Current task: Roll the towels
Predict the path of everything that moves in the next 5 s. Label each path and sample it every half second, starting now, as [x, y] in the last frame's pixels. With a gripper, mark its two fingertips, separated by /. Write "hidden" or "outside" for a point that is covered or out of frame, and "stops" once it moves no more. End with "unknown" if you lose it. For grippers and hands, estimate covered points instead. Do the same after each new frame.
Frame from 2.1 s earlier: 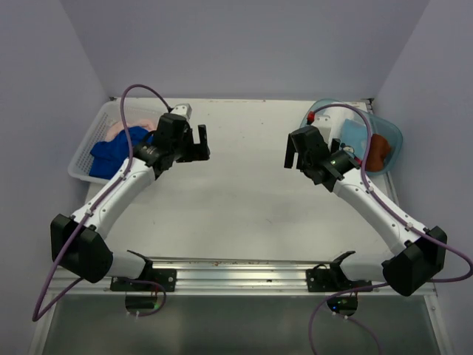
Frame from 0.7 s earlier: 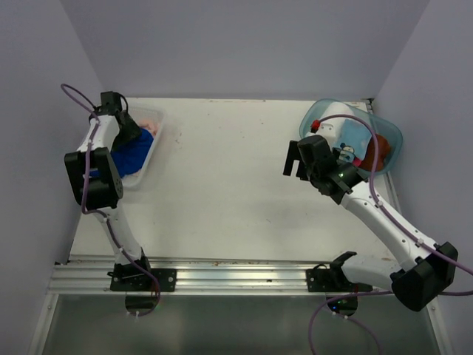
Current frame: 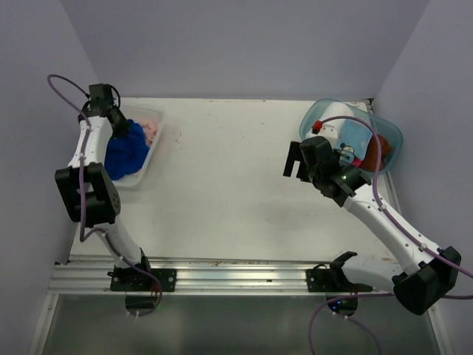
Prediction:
blue towel: [120, 150] [122, 113] [192, 130] [231, 186] [228, 189] [230, 187] [235, 157] [238, 156] [235, 206] stops
robot's left gripper: [126, 133]/[126, 133] [114, 74]/[114, 74] [200, 89]/[200, 89] [238, 177]/[246, 179] [197, 160]/[216, 159] [189, 179]/[203, 177] [201, 157]/[201, 157] [164, 102]/[164, 102] [173, 158]/[191, 153] [149, 204]/[170, 197] [166, 219]/[183, 215]
robot's right gripper: [289, 166]/[317, 170] [286, 167]/[313, 171] [301, 159]/[329, 166] [299, 165]/[327, 171] [277, 179]/[303, 180] [243, 194]/[261, 191] [263, 157]/[263, 157] [316, 136]/[316, 136] [301, 193]/[311, 196] [293, 194]/[307, 197] [309, 203]/[327, 212]

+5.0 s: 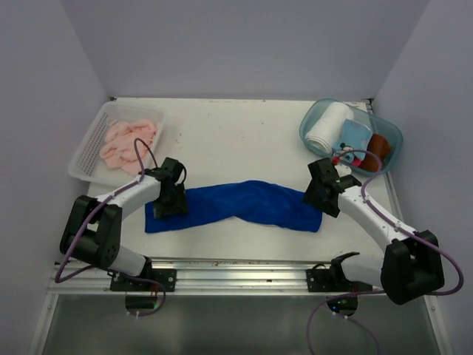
blue towel: [235, 206] [239, 204] [252, 172] [258, 141] [278, 173] [267, 200] stops
robot's left gripper: [167, 219]/[184, 215] [178, 213]/[178, 213] [185, 174]/[185, 174] [165, 134]/[165, 134] [159, 141]/[178, 138] [170, 162]/[190, 160] [164, 185]/[183, 182] [180, 188]/[180, 188] [185, 142]/[185, 142] [183, 144]/[199, 140] [192, 173]/[207, 171]
robot's right gripper: [310, 203]/[327, 211] [318, 199]/[327, 203] [326, 158]/[326, 158] [351, 118]/[351, 118] [357, 132]/[357, 132] [326, 179]/[336, 183] [319, 199]/[328, 204] [314, 219]/[327, 227] [314, 212]/[327, 220] [315, 213]/[329, 222] [302, 231]/[315, 240]

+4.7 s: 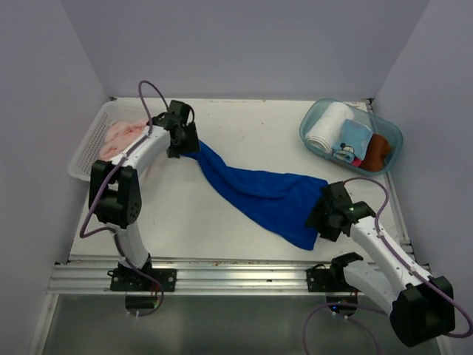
blue towel: [268, 197] [269, 198] [261, 185] [258, 164] [261, 180] [262, 198] [263, 195] [266, 188] [270, 182] stops
robot's left gripper: [181, 157]/[197, 153] [197, 176]/[207, 174] [206, 167]/[206, 167] [205, 119]/[205, 119] [179, 171]/[198, 169] [169, 193]/[186, 191] [185, 196]/[185, 196] [185, 171]/[185, 171] [167, 147]/[188, 146] [171, 172]/[183, 171] [178, 175]/[189, 173]
robot's right gripper: [306, 226]/[320, 235] [302, 233]/[313, 244] [302, 228]/[302, 228] [328, 163]/[328, 163] [340, 208]/[347, 215] [333, 207]/[340, 214] [321, 236]/[330, 246] [325, 238]/[325, 238] [329, 221]/[329, 221] stops

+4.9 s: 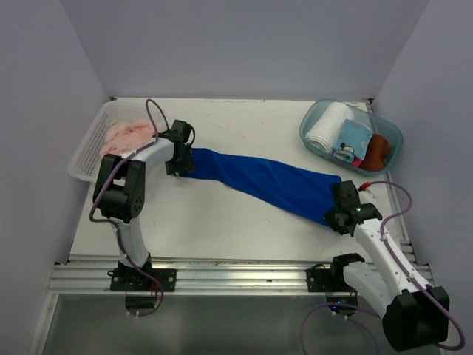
blue towel: [271, 183] [271, 183] [260, 184] [252, 192] [253, 193] [253, 194] [250, 190] [247, 189] [245, 189] [245, 189] [245, 183]
robot's left gripper: [177, 175]/[189, 173] [185, 170]/[185, 170] [168, 173]/[168, 173] [150, 182]/[150, 182] [151, 179]/[151, 179] [151, 178]/[151, 178] [153, 174]/[153, 174] [149, 164]/[149, 164] [153, 188]/[153, 188] [154, 187]/[154, 187] [153, 182]/[153, 182]
robot's right gripper: [329, 222]/[329, 222] [328, 223]/[328, 223] [328, 223]/[328, 223] [324, 229]/[331, 236] [321, 239]/[328, 246] [321, 244]/[326, 250] [325, 227]/[325, 227] [336, 188]/[336, 189] [325, 222]/[336, 232] [320, 220]/[326, 225] [331, 200]/[331, 200]

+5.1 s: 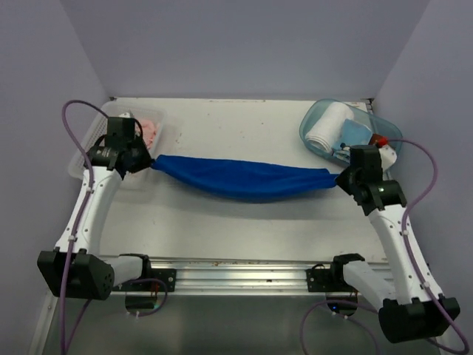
blue towel: [246, 178] [257, 169] [255, 205] [250, 209] [247, 206] [249, 200] [250, 193] [247, 199] stops
robot's left gripper: [150, 164]/[150, 164] [120, 128]/[120, 128] [102, 162]/[102, 162] [144, 167]/[144, 167] [160, 162]/[160, 162] [159, 158]/[159, 158] [162, 150]/[162, 150] [156, 172]/[156, 172] [158, 192]/[158, 192] [157, 194]/[157, 194] [157, 200]/[157, 200]
robot's right gripper: [343, 179]/[343, 179] [398, 165]/[398, 165] [414, 194]/[414, 194] [362, 198]/[362, 198] [341, 182]/[341, 182] [347, 174]/[347, 174] [347, 167]/[347, 167] [344, 203]/[344, 203] [339, 219]/[339, 219] [339, 222]/[339, 222] [339, 223]/[339, 223]

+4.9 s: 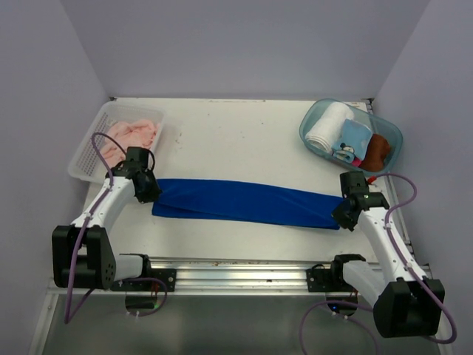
blue towel: [246, 203] [246, 203] [248, 204] [248, 205] [247, 204] [245, 204] [244, 204] [241, 205] [239, 206] [250, 207] [265, 210]
robot's left gripper: [157, 199]/[157, 199] [154, 204]/[161, 201] [161, 188]/[170, 185] [171, 200]/[179, 198] [166, 196]/[174, 194] [172, 189]/[181, 187] [187, 198]/[196, 198] [174, 205]/[182, 205] [186, 184]/[194, 184] [191, 195]/[198, 195] [219, 206]/[225, 207]
robot's right gripper: [339, 223]/[339, 223] [337, 222]/[341, 227] [335, 205]/[338, 207] [329, 208]/[330, 208] [333, 205]/[334, 206] [329, 204]/[331, 205] [324, 216]/[326, 217] [326, 213]/[332, 216] [330, 211]/[341, 218] [330, 213]/[330, 213] [347, 188]/[347, 188]

